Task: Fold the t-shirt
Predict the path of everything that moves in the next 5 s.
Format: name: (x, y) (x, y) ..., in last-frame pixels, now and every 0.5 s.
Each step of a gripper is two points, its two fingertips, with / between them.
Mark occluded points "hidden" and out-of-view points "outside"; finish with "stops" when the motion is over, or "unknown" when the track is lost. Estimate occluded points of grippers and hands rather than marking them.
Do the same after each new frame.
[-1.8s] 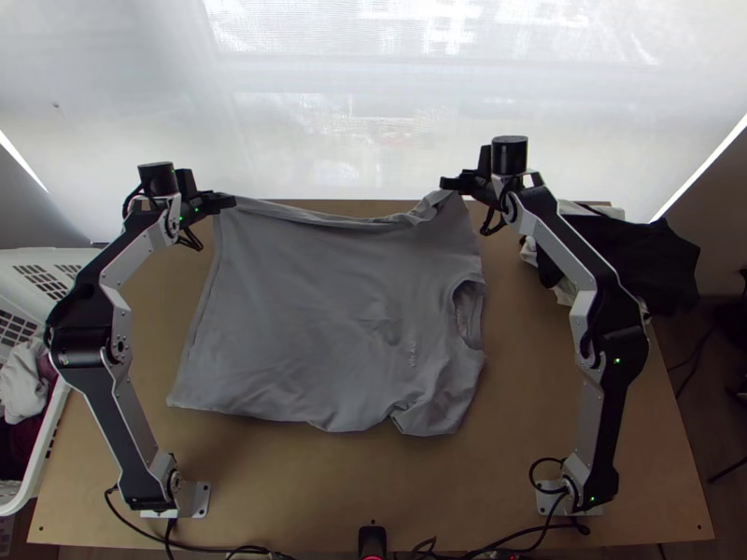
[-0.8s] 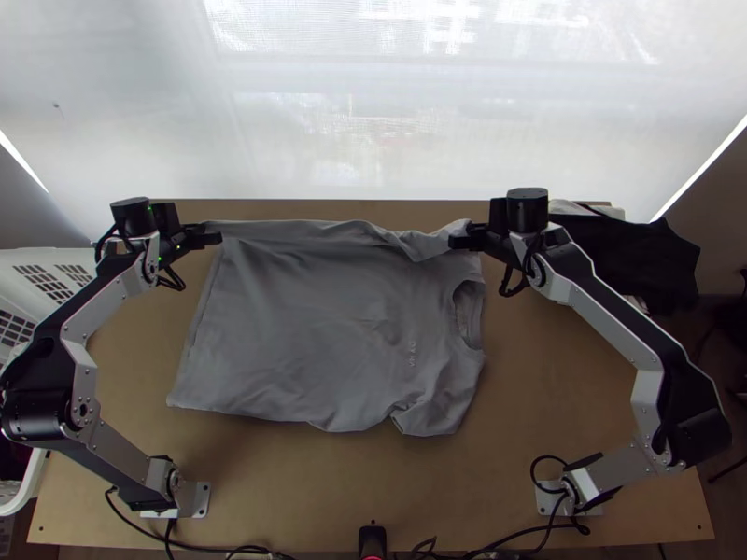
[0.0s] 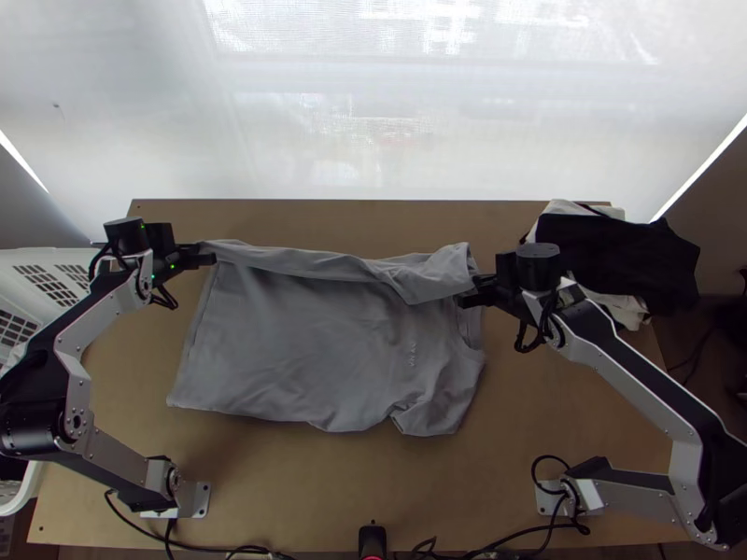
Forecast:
robot's left gripper: (198, 246)/(198, 246) (202, 262)/(202, 262) (194, 269)/(194, 269) (192, 276)/(192, 276) (210, 286)/(210, 286) (193, 295)/(221, 297) (172, 346)/(202, 350) (170, 389)/(196, 393) (185, 400)/(194, 401) (192, 354)/(192, 354) (194, 278)/(194, 278)
robot's right gripper: (472, 276)/(472, 276) (475, 312)/(475, 312) (486, 324)/(486, 324) (487, 330)/(487, 330) (483, 337)/(483, 337) (465, 337)/(499, 325) (465, 314)/(503, 302) (465, 305)/(504, 293) (463, 306)/(502, 293) (431, 371)/(461, 343) (397, 402)/(418, 366)

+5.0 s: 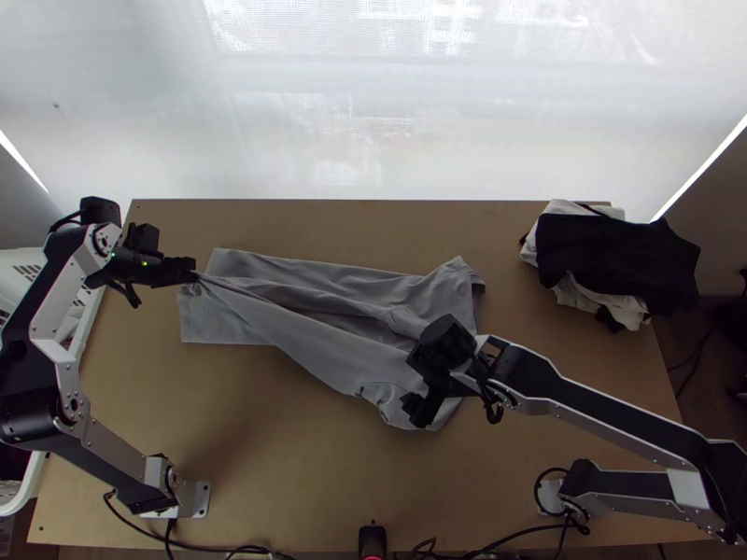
gray t-shirt: (348, 326) (348, 322) (348, 322) (347, 322) (339, 315) stops
robot's left gripper: (194, 278)/(194, 278) (205, 263)/(205, 263) (204, 271)/(204, 271) (196, 281)/(196, 281) (187, 305)/(187, 305) (191, 323)/(191, 323) (203, 320)/(203, 320) (207, 319)/(207, 319) (207, 319)/(207, 319) (205, 318)/(205, 318) (198, 316)/(198, 316)
robot's right gripper: (397, 402)/(418, 366) (380, 439)/(394, 399) (379, 416)/(389, 394) (398, 385)/(398, 385) (432, 335)/(433, 334) (441, 298)/(441, 298) (418, 299)/(441, 283) (404, 318)/(432, 291) (393, 345)/(416, 319) (411, 323)/(412, 322) (443, 307)/(443, 307)

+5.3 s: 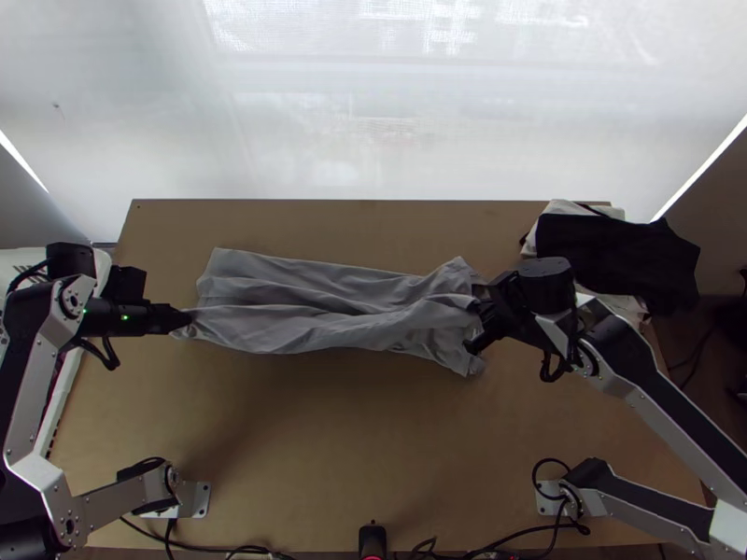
gray t-shirt: (337, 310) (342, 310) (340, 308) (342, 306) (346, 303) stops
robot's left gripper: (191, 322)/(191, 322) (186, 330)/(186, 330) (189, 306)/(189, 306) (201, 265)/(201, 265) (227, 254)/(227, 254) (227, 252)/(227, 252) (205, 247)/(230, 247) (187, 270)/(216, 270) (200, 283)/(228, 284) (216, 293)/(237, 294) (233, 283)/(234, 283)
robot's right gripper: (471, 304)/(471, 304) (504, 312)/(504, 312) (484, 288)/(484, 288) (479, 257)/(479, 257) (477, 257)/(477, 256) (476, 252)/(476, 252) (456, 250)/(490, 233) (421, 257)/(455, 233) (401, 285)/(432, 258) (392, 305)/(421, 277) (393, 328)/(420, 300)

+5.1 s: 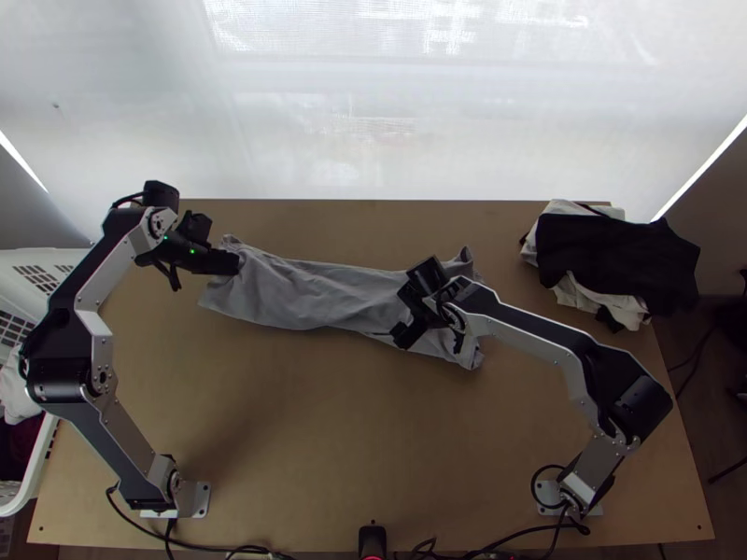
gray t-shirt: (349, 300) (364, 295) (382, 292) (407, 295) (418, 301) (423, 308) stops
robot's left gripper: (234, 271)/(236, 271) (269, 234)/(270, 235) (322, 231)/(324, 232) (390, 252)/(391, 253) (438, 273)/(439, 273) (449, 305)/(467, 316) (380, 281)/(406, 296) (348, 295)/(372, 306) (341, 292)/(365, 303) stops
robot's right gripper: (395, 330)/(421, 303) (401, 323)/(429, 297) (444, 284)/(479, 261) (488, 285)/(529, 270) (498, 294)/(539, 282) (498, 298)/(538, 286) (464, 280)/(502, 263) (431, 327)/(463, 307) (424, 329)/(456, 304) (397, 352)/(421, 318) (390, 347)/(412, 313)

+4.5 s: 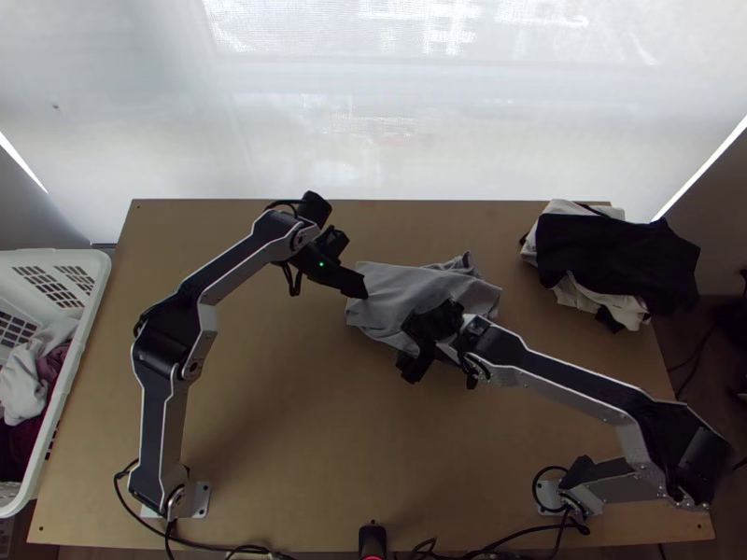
gray t-shirt: (426, 309) (428, 307) (430, 306) (473, 258) (525, 239) (582, 238) (640, 237) (634, 241) stops
robot's left gripper: (342, 289)/(367, 299) (343, 290)/(367, 300) (343, 290)/(368, 301) (315, 261)/(342, 271) (267, 238)/(296, 244) (236, 256)/(266, 260) (214, 263)/(244, 263) (203, 268)/(233, 267) (158, 256)/(190, 252) (34, 314)/(70, 296) (8, 367)/(39, 342)
robot's right gripper: (397, 352)/(421, 318) (390, 347)/(412, 313) (406, 312)/(409, 308) (449, 250)/(453, 246) (603, 171)/(610, 170) (738, 170)/(745, 171) (624, 215)/(630, 215) (565, 234)/(603, 238) (572, 206)/(621, 208) (571, 211)/(625, 208) (569, 228)/(625, 222)

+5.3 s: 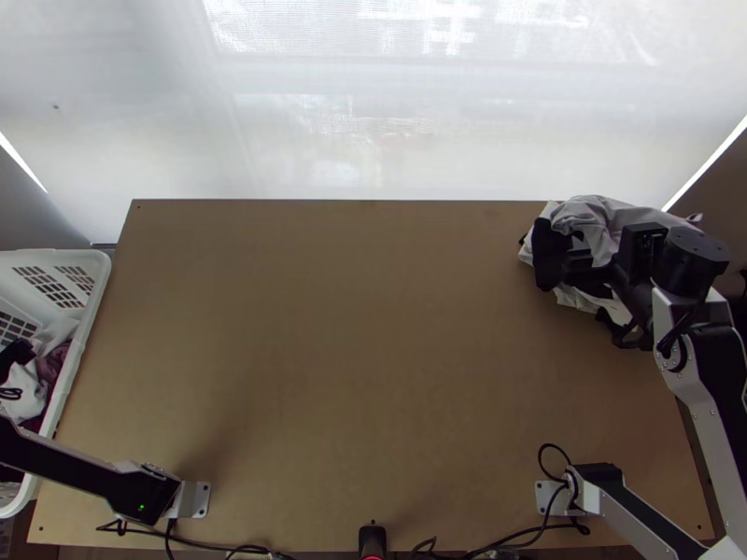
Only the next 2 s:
robot's left gripper: outside/(29, 349) (10, 383)/(36, 360) (8, 379)/(34, 355) (0, 326)/(34, 299) (91, 341)/(133, 326)
robot's right gripper: (567, 236)/(623, 229) (560, 247)/(616, 237) (559, 257)/(615, 246) (554, 313)/(606, 307) (557, 335)/(606, 339)

